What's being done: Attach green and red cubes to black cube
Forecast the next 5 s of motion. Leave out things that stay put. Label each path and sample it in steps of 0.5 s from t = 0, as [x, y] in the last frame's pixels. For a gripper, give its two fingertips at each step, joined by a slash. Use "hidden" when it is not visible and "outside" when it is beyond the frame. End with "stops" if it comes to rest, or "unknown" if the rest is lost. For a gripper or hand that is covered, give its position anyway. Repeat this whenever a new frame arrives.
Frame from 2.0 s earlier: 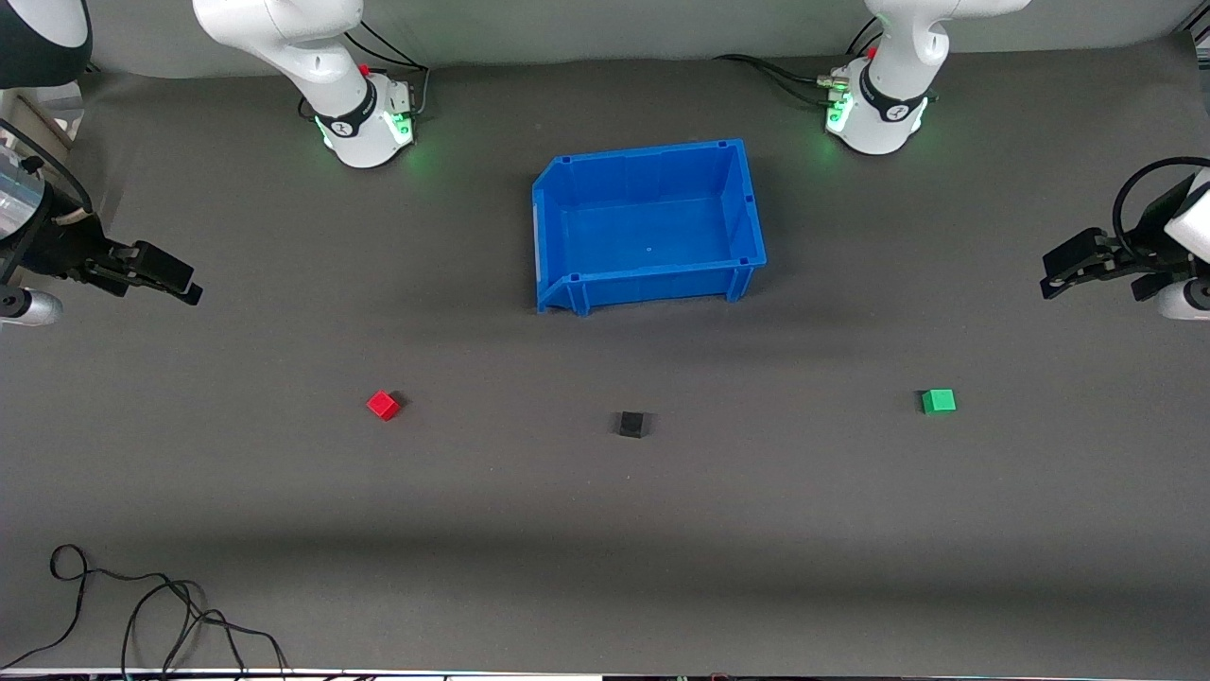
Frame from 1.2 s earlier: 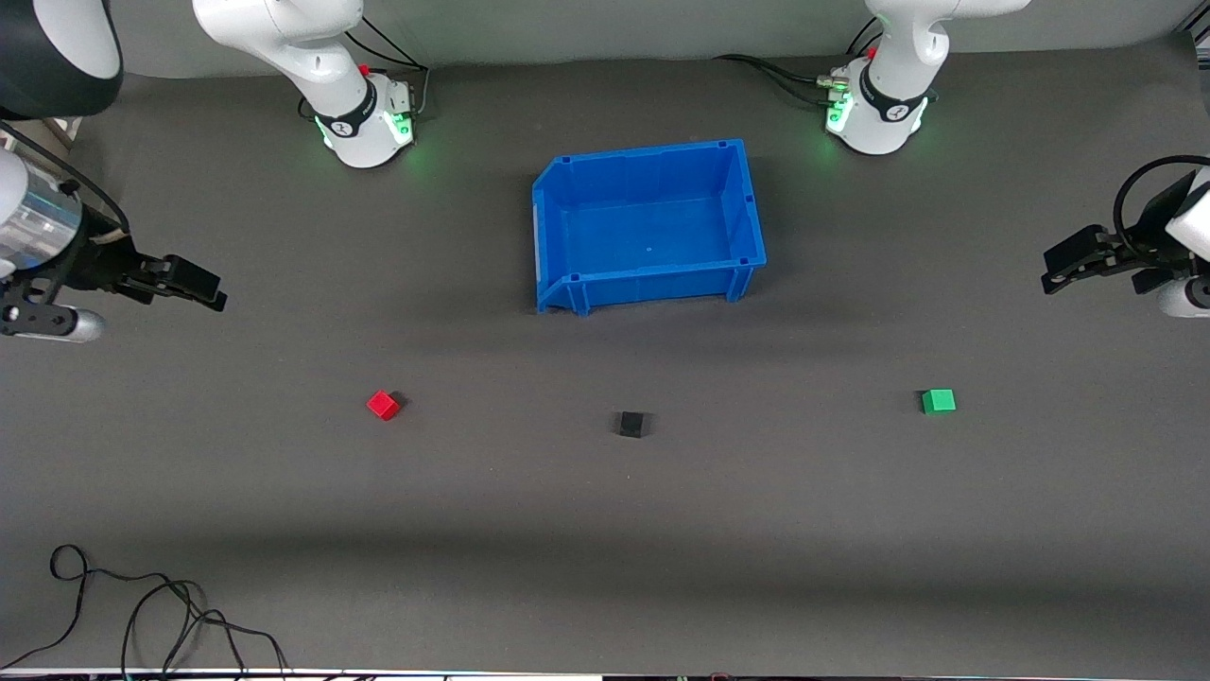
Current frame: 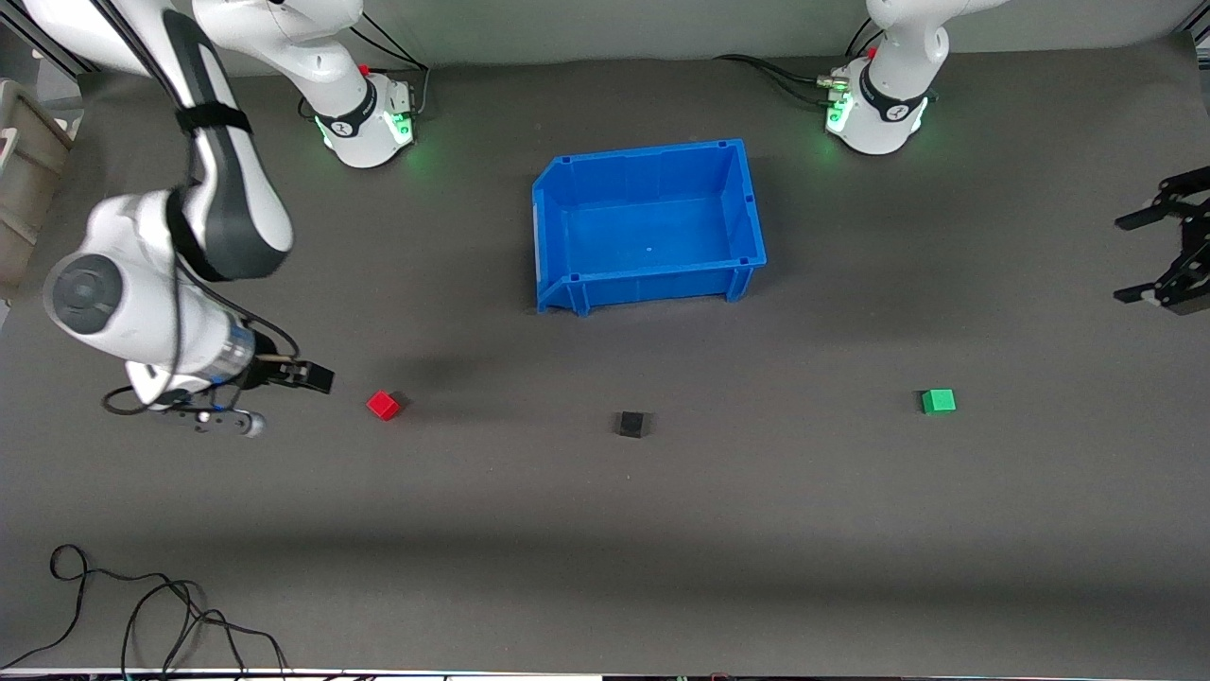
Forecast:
red cube: [384, 405] [384, 405] [384, 405] [384, 405] [383, 405] [381, 406] [407, 418] [453, 437] [498, 456] [538, 452] [577, 442]
green cube: [938, 401] [938, 401] [938, 401] [938, 401] [938, 401] [938, 401] [920, 406] [891, 414] [862, 422] [799, 428] [728, 432]
robot's left gripper: [1118, 294]/[1120, 228] [1051, 338]/[1038, 278] [1005, 368]/[989, 312] [977, 392]/[962, 340] [962, 406]/[947, 358] [956, 419]/[941, 371] [954, 420]/[941, 381] [948, 422]/[942, 403] [884, 438]/[880, 417] [769, 425]/[770, 405] [704, 441]/[704, 421]
robot's right gripper: [271, 378]/[326, 387] [333, 388]/[382, 401] [341, 384]/[376, 416] [356, 383]/[387, 414] [363, 390]/[386, 414] [367, 404]/[380, 418] [369, 409]/[382, 425] [423, 427]/[433, 445] [490, 451]/[495, 473] [544, 456]/[547, 478] [589, 432]/[593, 453]

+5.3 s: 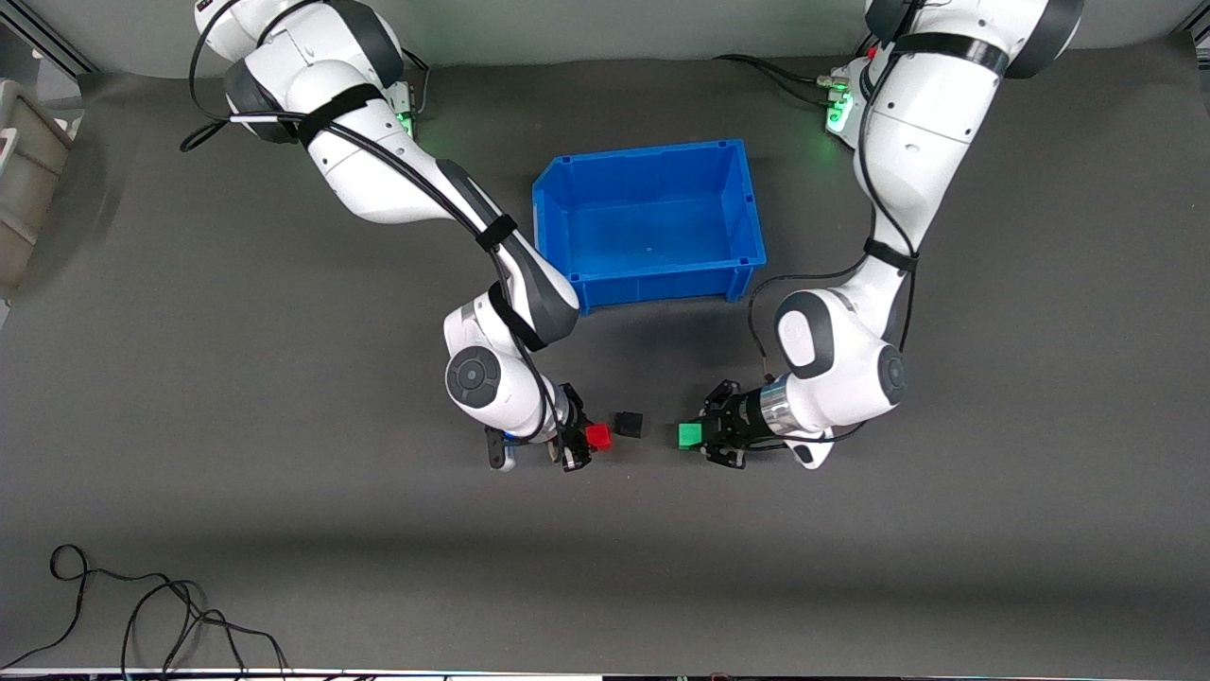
green cube: [690, 435] [670, 431] [650, 427] stops
robot's left gripper: [691, 448]/[690, 427] [665, 443]/[664, 423] [652, 438]/[651, 419] [652, 443]/[650, 421] [660, 460]/[655, 410] [752, 470]/[753, 416] [913, 435]/[934, 384] [994, 381]/[1042, 345] [1034, 342]/[1104, 332] [1040, 304]/[1118, 302] [1039, 296]/[1121, 297]
robot's right gripper: [589, 428]/[592, 449] [586, 424]/[588, 445] [594, 419]/[595, 440] [597, 416]/[598, 437] [595, 417]/[596, 438] [589, 411]/[589, 454] [505, 417]/[511, 474] [390, 398]/[409, 452] [276, 356]/[315, 393] [147, 342]/[210, 351] [128, 317]/[204, 314]

